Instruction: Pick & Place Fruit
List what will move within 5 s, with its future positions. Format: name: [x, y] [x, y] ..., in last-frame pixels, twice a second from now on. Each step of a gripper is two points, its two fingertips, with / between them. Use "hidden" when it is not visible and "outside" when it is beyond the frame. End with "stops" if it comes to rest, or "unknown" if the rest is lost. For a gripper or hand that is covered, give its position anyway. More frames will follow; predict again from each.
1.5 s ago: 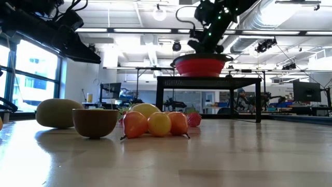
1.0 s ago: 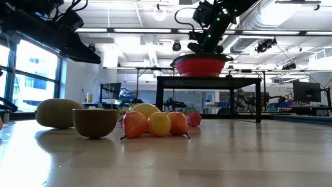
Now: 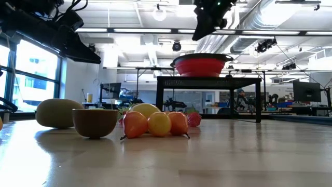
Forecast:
robot's right gripper: [194, 40]/[196, 40] [194, 37]/[195, 37] [192, 34]/[193, 34] [188, 31]/[189, 33] [181, 37]/[182, 38] [182, 27]/[183, 29] [182, 26]/[183, 28] [181, 25]/[182, 27] [175, 33]/[177, 35] [193, 71]/[196, 73] [194, 75]/[196, 77]

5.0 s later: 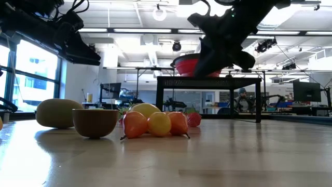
red strawberry with green leaves: [193, 118] [193, 118] [193, 118] [193, 118] [193, 118] [193, 118] [193, 118] [197, 119] [203, 119] [216, 120] [216, 120]
robot's right gripper: [194, 75]/[196, 77] [195, 70]/[197, 72] [192, 92]/[195, 93] [190, 94]/[194, 95] [184, 94]/[198, 99] [187, 96]/[200, 100] [187, 96]/[201, 100] [186, 92]/[199, 98] [186, 100]/[200, 105] [183, 111]/[197, 114] [177, 98]/[190, 104]

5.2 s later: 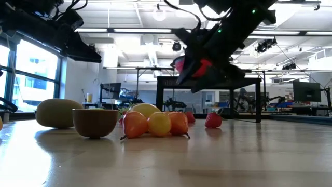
red strawberry with green leaves: [214, 120] [214, 120] [214, 120] [214, 120] [214, 120] [214, 120] [214, 120] [214, 119] [213, 118] [207, 102] [192, 60]
robot's right gripper: [178, 83]/[190, 90] [216, 94]/[229, 99] [220, 100]/[233, 103] [215, 107]/[228, 110] [217, 112]/[223, 113] [218, 112]/[223, 113] [218, 112]/[222, 113] [220, 112]/[220, 112] [220, 112]/[220, 112] [214, 97]/[214, 97] [197, 50]/[197, 50]

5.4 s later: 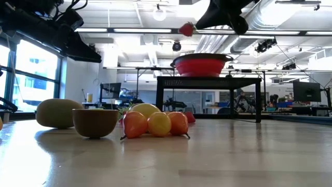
red strawberry with green leaves: [187, 30] [188, 37] [187, 38] [188, 38] [192, 38] hidden hidden hidden hidden hidden hidden
robot's right gripper: [196, 28]/[196, 28] [197, 35]/[197, 35] [195, 35]/[195, 35] [194, 30]/[194, 30] [205, 41]/[205, 41] [217, 57]/[218, 57] [214, 57]/[218, 57] [212, 55]/[218, 56] [209, 49]/[216, 50] [211, 15]/[216, 20] outside/[204, 11]

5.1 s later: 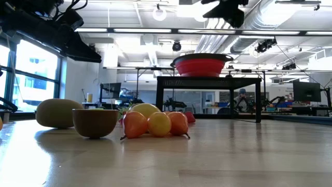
robot's right gripper: [201, 5]/[202, 17] [197, 59]/[199, 64] [193, 71]/[197, 74] [191, 97]/[194, 98] [184, 101]/[196, 107] [177, 108]/[189, 113] [178, 108]/[188, 113] [177, 113]/[186, 117] [178, 114]/[185, 117] [180, 114]/[184, 116] [182, 114]/[182, 114]

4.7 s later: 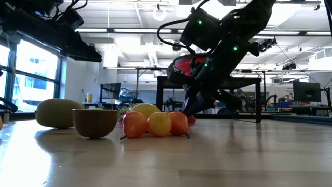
small red strawberry: hidden hidden [164, 92] [167, 23] [176, 16] [184, 20] [196, 43] hidden hidden hidden hidden
robot's right gripper: [181, 115]/[183, 116] [182, 114]/[182, 114] [172, 89]/[172, 89] [176, 23]/[176, 23] [184, 12]/[184, 12] [191, 19]/[191, 19] [202, 40]/[202, 40] [211, 54]/[211, 54] [205, 51]/[211, 51] [196, 25]/[200, 28] [197, 5]/[200, 12]

